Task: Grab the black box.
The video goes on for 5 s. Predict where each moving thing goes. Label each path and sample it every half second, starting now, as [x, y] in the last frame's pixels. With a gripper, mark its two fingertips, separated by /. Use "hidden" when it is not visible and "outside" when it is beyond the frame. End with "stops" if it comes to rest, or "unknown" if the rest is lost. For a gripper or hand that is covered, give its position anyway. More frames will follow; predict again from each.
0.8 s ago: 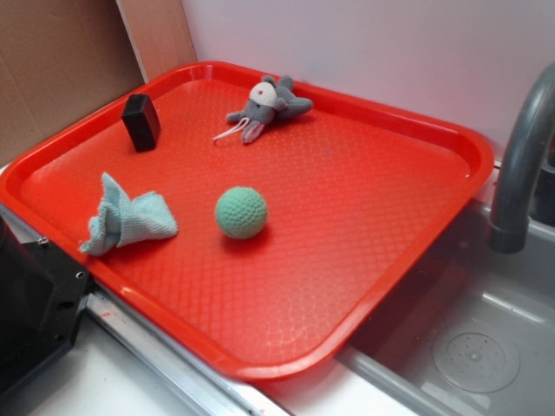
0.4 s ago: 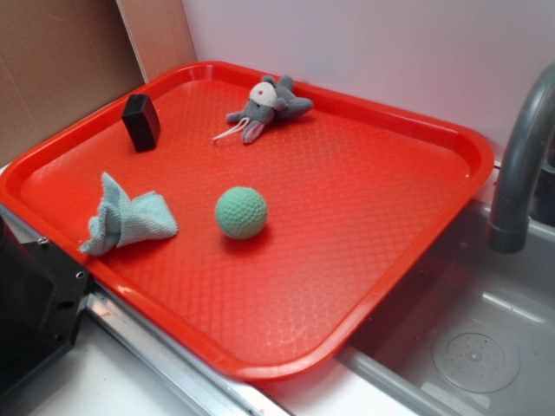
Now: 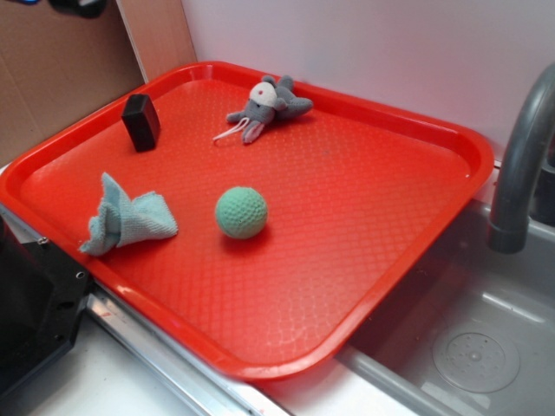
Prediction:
black box: [140, 122] [140, 122] [140, 122] [140, 122] [140, 122] [140, 122] [140, 122] [143, 122] [147, 121] [147, 121] [140, 92]
robot's right gripper: outside/[89, 6] [73, 26]/[127, 29] [96, 61]/[153, 53] [107, 75]/[166, 63] [97, 84]/[155, 76] [114, 102]/[170, 93] [116, 114]/[172, 107] [125, 123]/[180, 118] [140, 129]/[179, 126] [143, 128]/[179, 126] [141, 107]/[177, 103]

